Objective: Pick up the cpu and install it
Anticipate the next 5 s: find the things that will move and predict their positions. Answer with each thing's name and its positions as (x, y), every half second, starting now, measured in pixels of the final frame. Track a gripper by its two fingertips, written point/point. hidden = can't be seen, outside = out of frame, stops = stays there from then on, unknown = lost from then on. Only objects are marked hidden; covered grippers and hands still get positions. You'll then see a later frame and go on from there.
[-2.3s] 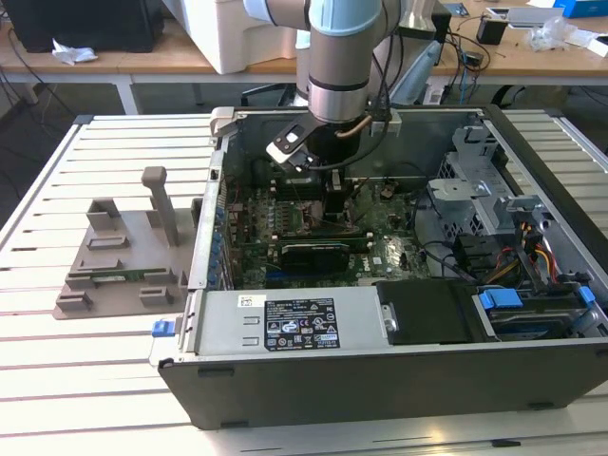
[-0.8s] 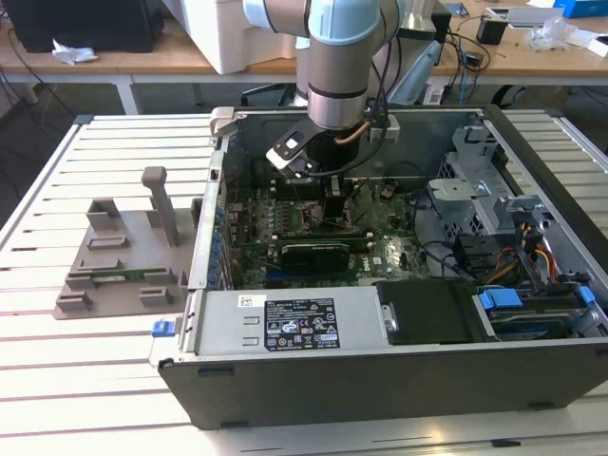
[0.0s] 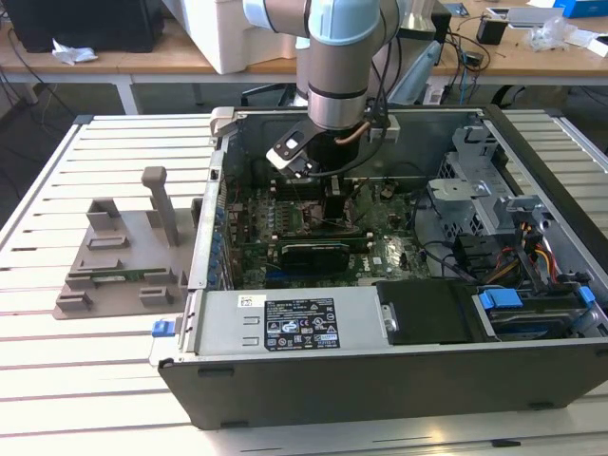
gripper: (328, 227)/(325, 206) (328, 224)/(325, 203) (329, 206)/(326, 192) (329, 193)/(328, 183) (330, 170)/(330, 170) (331, 161)/(331, 161) (331, 160)/(331, 160) (331, 160)/(331, 160) (331, 160)/(331, 160) (347, 160)/(347, 159) (369, 159)/(369, 159)

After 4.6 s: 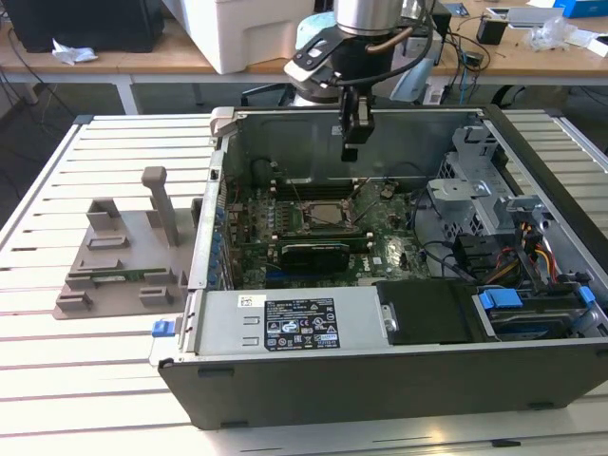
metal CPU socket cover: (356, 195) (356, 195) (356, 195) (356, 195) (356, 195) (356, 195) (353, 195) (350, 195) (349, 195) (343, 200) (337, 204)
gripper: (351, 160)/(351, 159) (371, 159)/(371, 159) (382, 163)/(382, 162) (387, 174)/(387, 174) (385, 184)/(385, 183) (381, 189)/(381, 188) (373, 190)/(373, 189) (369, 190)/(369, 190) (366, 190)/(366, 190) (361, 190)/(361, 190) (356, 191)/(356, 190)

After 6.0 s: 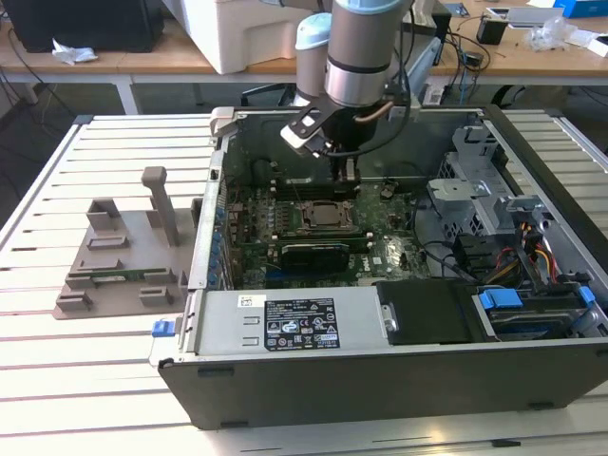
gripper: (334, 200)/(334, 200) (320, 205)/(320, 204) (307, 209)/(307, 209) (306, 212)/(306, 212) (310, 213)/(310, 213) (312, 212)/(312, 211) (315, 209)/(315, 209) (330, 208)/(330, 208) (332, 196)/(331, 196) (333, 182)/(333, 182) (333, 182)/(333, 182)

